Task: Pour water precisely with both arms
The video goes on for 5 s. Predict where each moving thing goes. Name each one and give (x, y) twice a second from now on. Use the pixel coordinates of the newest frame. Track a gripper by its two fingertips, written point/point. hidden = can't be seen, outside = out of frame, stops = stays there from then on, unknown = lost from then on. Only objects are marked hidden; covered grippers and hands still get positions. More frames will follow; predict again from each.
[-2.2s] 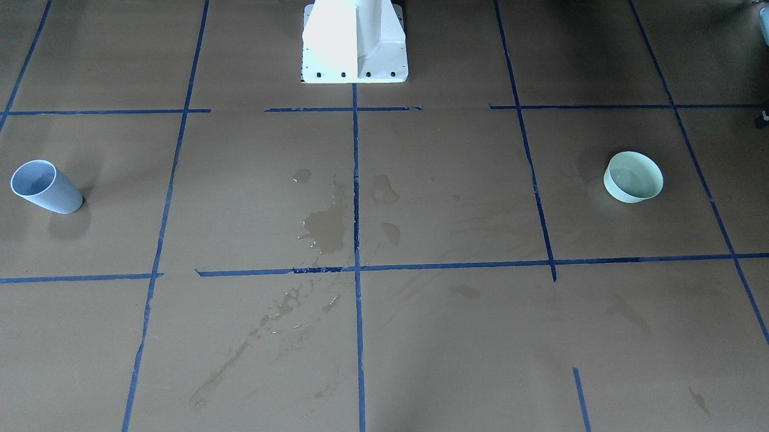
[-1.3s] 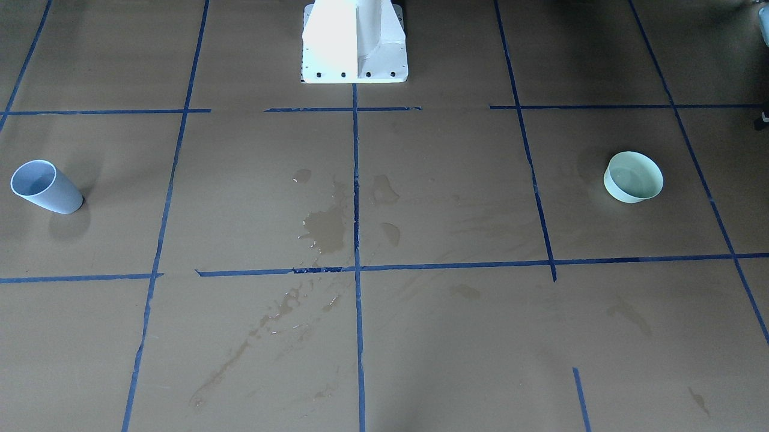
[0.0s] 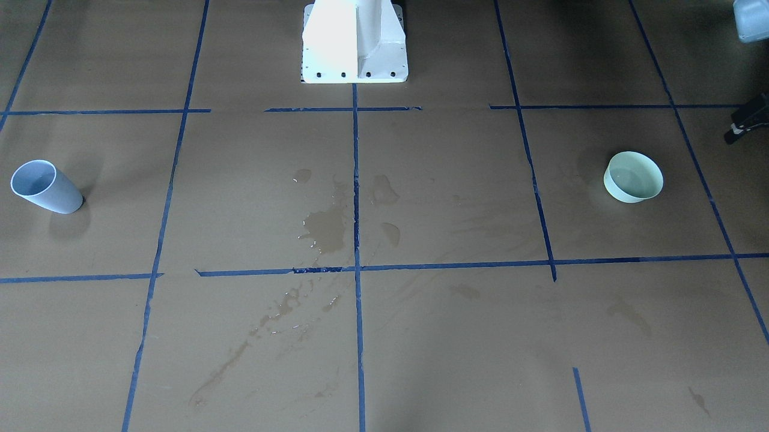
pale green bowl: (633, 178) (632, 178) (631, 178) (630, 178) (592, 188) (553, 198) (455, 198) (383, 197) (356, 199) stops
robot's left gripper: outside/(726, 144) (714, 175)/(678, 173) (666, 181)/(633, 180) (645, 182)/(631, 182) (631, 184)/(629, 183) (588, 202)/(587, 202) (470, 205)/(469, 205) (388, 202)/(386, 202) (383, 202)/(375, 203) (402, 194)/(370, 197) (461, 162)/(417, 163)

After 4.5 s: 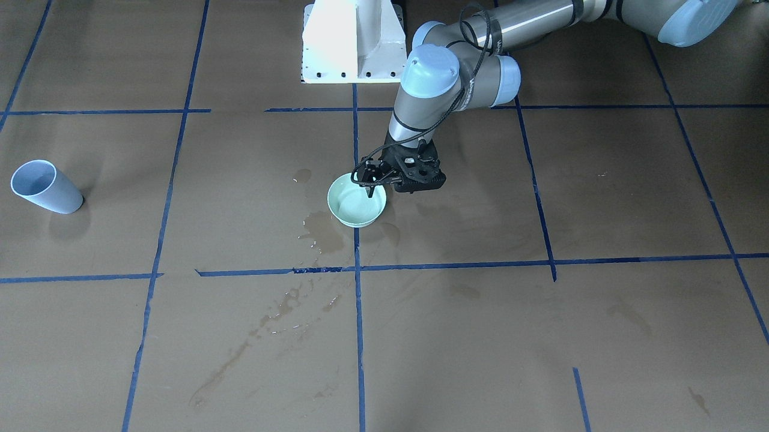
robot's left gripper: (404, 193)/(371, 196) (463, 162)/(419, 163) (495, 161)/(451, 161) (508, 163)/(466, 163) stops
robot's right gripper: outside outside outside (24, 141)/outside (58, 131)/(8, 139) (70, 144)/(24, 152) (77, 159)/(31, 165) (73, 177)/(28, 183) (78, 184)/(32, 189) stops

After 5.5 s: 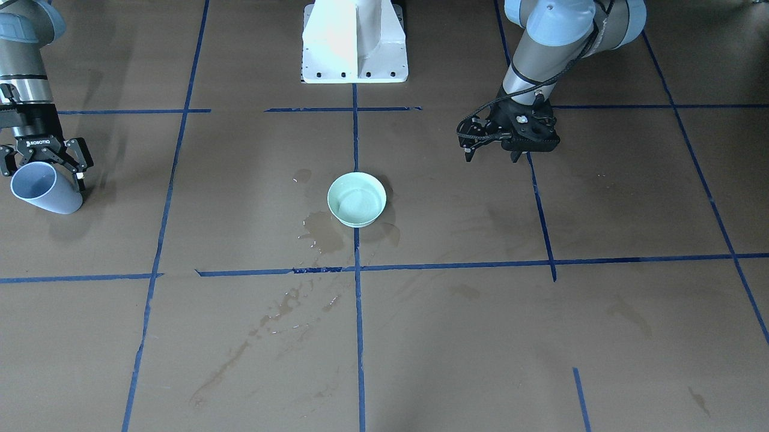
light blue cup: (47, 188) (48, 187) (49, 185) (79, 192) (124, 203) (181, 197) (238, 191) (282, 187) (295, 186) (304, 186) (306, 188)
robot's left gripper: (509, 162)/(467, 161) (509, 162)/(467, 161) (507, 158)/(465, 157) (504, 152)/(462, 151) stops
robot's right gripper: (79, 191)/(33, 197) (73, 195)/(34, 199) (74, 193)/(33, 198) (96, 189)/(53, 197) (149, 205)/(106, 214) (202, 209)/(159, 217) (259, 200)/(216, 209) (303, 187)/(264, 190) (316, 188)/(284, 187) (315, 191)/(289, 189) (314, 195)/(294, 192)

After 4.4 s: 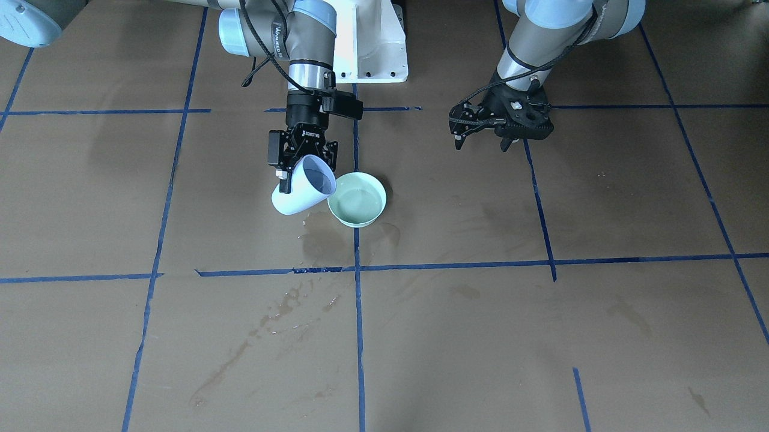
light blue cup: (304, 185) (306, 187) (307, 190) (308, 191) (308, 191) (313, 188) (318, 186) (310, 180) (296, 173) (235, 176) (174, 186)
robot's right gripper: (316, 190)/(288, 188) (314, 195)/(292, 192) (316, 195)/(298, 191) (316, 195)/(299, 191) (316, 194)/(299, 191) (318, 194)/(300, 190) (326, 191)/(302, 188) (337, 183)/(304, 182) (317, 177)/(276, 179) (261, 182)/(216, 184) (186, 197)/(139, 198)

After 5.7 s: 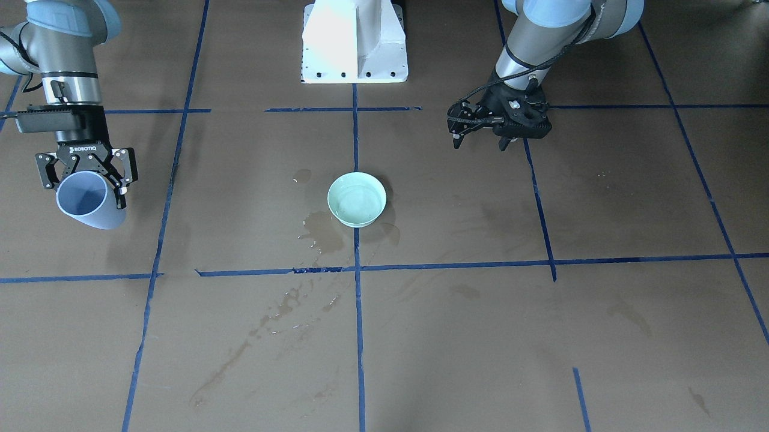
light blue cup: (90, 200) (76, 204) (62, 207) (48, 210) (47, 209) (46, 208) stops
robot's right gripper: (121, 206)/(77, 210) (92, 210)/(49, 214) (78, 216)/(37, 219) (76, 217)/(34, 220) (80, 213)/(30, 217) (72, 209)/(23, 215) (67, 200)/(21, 207) (65, 188)/(21, 197) (61, 169)/(19, 180) (41, 150)/(0, 164) outside

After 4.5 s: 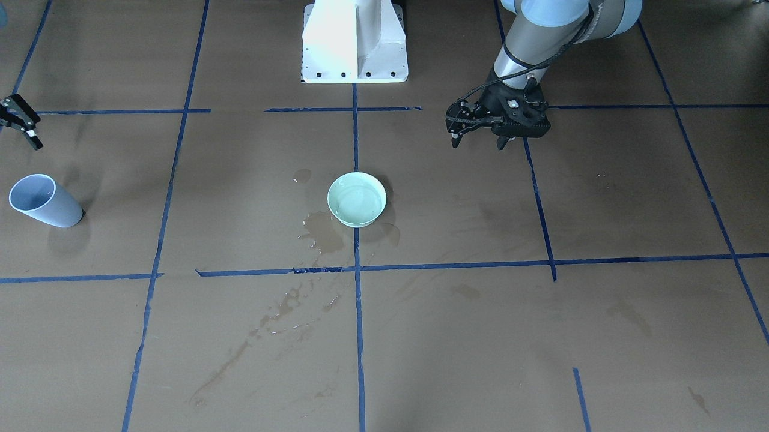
robot's left gripper: (495, 149)/(453, 147) (494, 149)/(453, 147) (491, 148)/(449, 147) (483, 148)/(442, 147) (451, 153)/(410, 154) (421, 169)/(381, 173) (403, 185)/(365, 191) (393, 191)/(360, 199) (376, 196)/(374, 197) stops
robot's right gripper: (39, 150)/outside outside outside outside outside stops

